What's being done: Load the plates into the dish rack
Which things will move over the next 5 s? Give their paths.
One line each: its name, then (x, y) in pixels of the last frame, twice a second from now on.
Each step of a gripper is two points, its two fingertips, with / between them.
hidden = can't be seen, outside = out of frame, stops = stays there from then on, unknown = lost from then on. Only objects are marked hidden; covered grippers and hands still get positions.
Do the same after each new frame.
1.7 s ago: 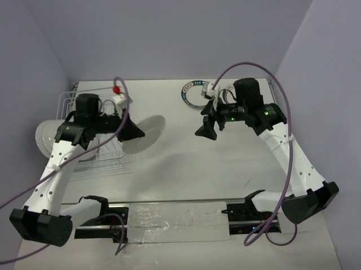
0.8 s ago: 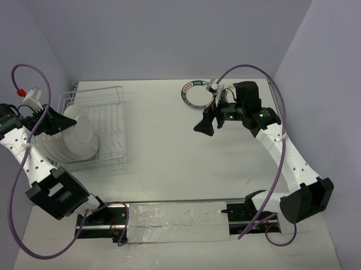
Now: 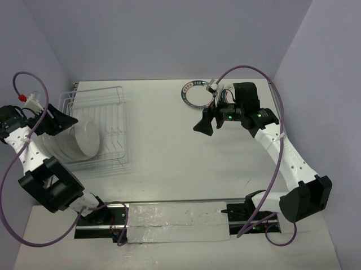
plate with lettered green rim: (199, 94) (199, 94) (199, 94) (198, 97) (196, 102) (181, 111) (170, 124) (166, 133) (152, 122) (99, 89) (89, 119)
robot's left gripper: (71, 123)/(77, 119) (57, 90)/(78, 89) (65, 86)/(87, 86) (64, 88)/(86, 87) (72, 90)/(93, 92) (136, 115)/(147, 134) (158, 139)/(160, 160) (158, 140)/(158, 150) (150, 137)/(150, 137) (104, 102)/(104, 102) (90, 125)/(90, 125)
robot's right gripper: (194, 127)/(203, 114) (203, 118)/(217, 112) (203, 106)/(216, 115) (209, 100)/(212, 107) (211, 107)/(211, 108) (201, 106)/(201, 106) (189, 123)/(189, 123) (186, 130)/(186, 131) (181, 116)/(190, 120) (204, 95)/(213, 98) (205, 101)/(213, 104)

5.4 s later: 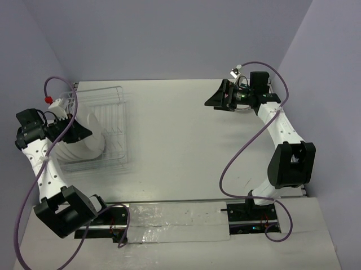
plate with lettered green rim: (88, 128) (91, 133) (90, 138) stops
plate with green and red rim: (240, 97) (240, 97) (240, 97) (238, 95) (236, 94) (209, 97) (180, 111) (171, 124) (162, 122) (129, 96) (102, 107)
robot's left gripper: (91, 132)/(91, 132) (85, 137)/(97, 134) (48, 101)/(71, 100) (50, 91)/(75, 92) (53, 92)/(78, 93) (121, 108)/(137, 125) (158, 135)/(159, 156) (162, 137)/(161, 147) (159, 142)/(159, 142) (130, 92)/(130, 92) (102, 111)/(102, 111)
robot's right gripper: (205, 103)/(214, 107) (211, 104)/(224, 106) (244, 103)/(257, 114) (249, 103)/(256, 116) (249, 102)/(249, 102) (227, 104)/(227, 104) (198, 112)/(198, 112) (190, 122)/(190, 122) (181, 114)/(192, 118) (206, 89)/(216, 95) (206, 94)/(216, 101)

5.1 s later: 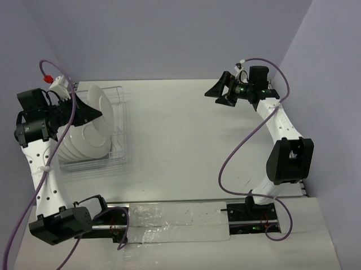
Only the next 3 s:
plate with green and red rim: (100, 111) (93, 121) (91, 125) (96, 130) (105, 133) stops
robot's left gripper: (101, 112)/(101, 112) (90, 123)/(90, 123) (92, 125)/(92, 125) (95, 130)/(95, 130) (88, 134)/(97, 129) (58, 98)/(80, 97) (116, 98)/(135, 105)
robot's right gripper: (206, 94)/(216, 101) (206, 96)/(216, 102) (205, 98)/(215, 105) (205, 99)/(214, 106) (205, 100)/(215, 106) (210, 98)/(222, 101) (220, 101)/(237, 100)

